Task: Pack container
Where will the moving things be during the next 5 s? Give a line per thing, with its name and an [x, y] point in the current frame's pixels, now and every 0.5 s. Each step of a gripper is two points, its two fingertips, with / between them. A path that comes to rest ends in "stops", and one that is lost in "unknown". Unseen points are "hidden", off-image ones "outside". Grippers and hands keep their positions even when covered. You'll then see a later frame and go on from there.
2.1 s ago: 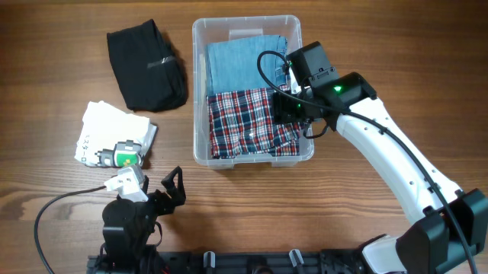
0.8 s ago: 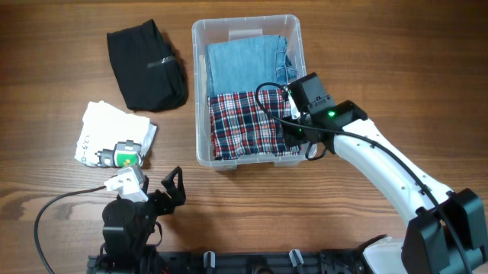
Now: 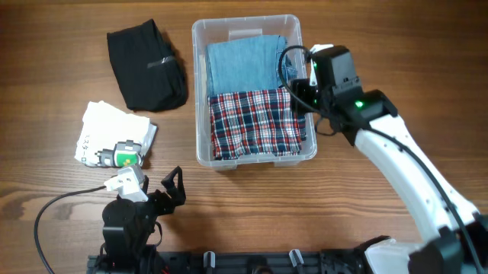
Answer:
robot's left gripper: [148, 177]/[179, 169] [148, 177]/[179, 169] [148, 177]/[179, 169] [148, 177]/[179, 169] [148, 177]/[179, 169] [148, 177]/[179, 169] [148, 177]/[179, 169] [148, 177]/[179, 169] [148, 177]/[179, 169] [148, 176]/[179, 169] [137, 166]/[170, 159]
robot's right gripper: [292, 88]/[318, 86] [304, 83]/[305, 83] [307, 89]/[308, 89] [302, 91]/[318, 92] [319, 92]/[319, 92] [305, 107]/[306, 107] [300, 115]/[300, 115] [306, 105]/[307, 105] [379, 94]/[421, 107] stops

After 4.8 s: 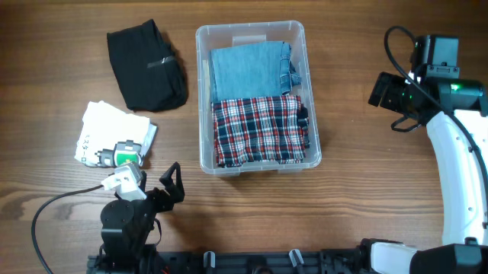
folded black garment: [147, 67] [147, 67] [147, 67] [147, 67] [147, 67] [148, 67] [149, 67] [145, 68] [142, 60] [176, 24] [249, 38]
robot's left gripper: [146, 172]/[177, 164] [104, 139]/[150, 127] [104, 75]/[150, 63] [79, 67]/[115, 48] [90, 74]/[118, 58] [122, 80]/[151, 67] [122, 86]/[149, 70] [131, 83]/[140, 77] [120, 73]/[120, 72] [161, 4]/[162, 4] [242, 33]/[243, 33]

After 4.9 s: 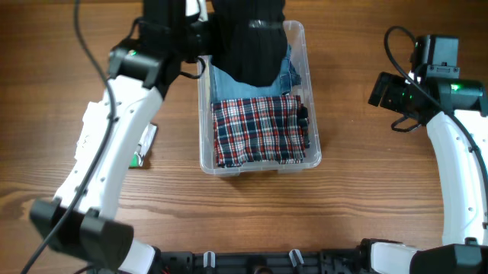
folded black garment: [249, 35] [252, 50] [256, 65] [255, 66] [254, 67] [254, 69] [253, 72] stops
robot's left gripper: [235, 25]/[235, 25] [249, 54]/[249, 54] [237, 72]/[241, 70] [217, 72]/[243, 64] [235, 25]/[235, 25] [243, 56]/[246, 56] [252, 28]/[258, 28] [271, 106]/[274, 107] [252, 73]/[260, 73] [97, 107]/[129, 84] [82, 166]/[101, 129]

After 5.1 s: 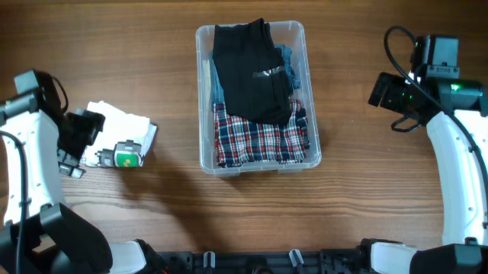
white shirt with green print: [115, 137] [115, 137] [116, 137] [117, 130] [117, 118] [117, 105] [193, 91] [240, 104] [249, 123] [245, 129] [244, 129]
robot's left gripper: [85, 169]/[102, 133] [107, 175]/[118, 140] [111, 167]/[120, 132] [117, 171]/[123, 138] [120, 154]/[121, 148] [117, 134]/[118, 132] [183, 92]/[184, 91] [253, 124]/[255, 123] [247, 141]/[250, 141] [215, 144]/[251, 140] [219, 112]/[254, 110]

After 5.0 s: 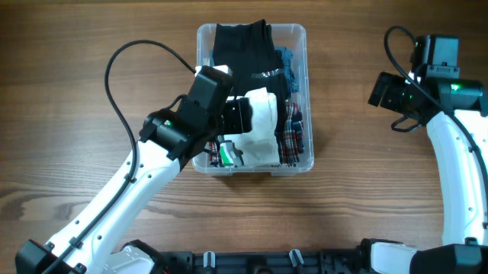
robot's left gripper: [222, 112]/[251, 110] [245, 143]/[245, 143] [243, 145]/[243, 145] [257, 107]/[257, 107] [264, 109]/[264, 109] [246, 131]/[246, 131] [250, 148]/[250, 148] [155, 92]/[198, 79] [123, 92]/[165, 72] stops
robot's right gripper: [379, 93]/[421, 106] [379, 93]/[421, 106] [379, 93]/[421, 106] [379, 93]/[421, 106] [379, 93]/[421, 106] [379, 93]/[421, 106] [379, 93]/[421, 106] [379, 93]/[421, 106] [379, 93]/[421, 106] [375, 89]/[423, 100] [414, 149]/[472, 153]

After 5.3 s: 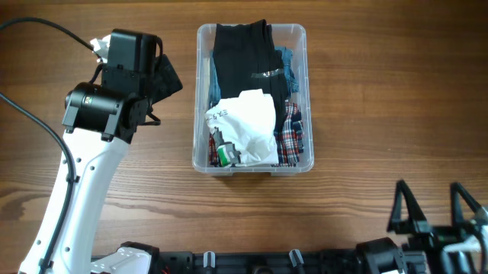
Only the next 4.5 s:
robot's left gripper: [123, 92]/[165, 72] [123, 92]/[165, 72] [123, 92]/[165, 72] [123, 92]/[165, 72] [123, 92]/[165, 72] [121, 92]/[163, 73] [99, 171]/[140, 149] [118, 145]/[152, 136] [126, 146]/[160, 139] [130, 146]/[170, 145]
robot's right gripper: [402, 179]/[453, 181] [366, 132]/[400, 132] [348, 135]/[384, 135] [338, 141]/[376, 139] [356, 137]/[395, 140] stops

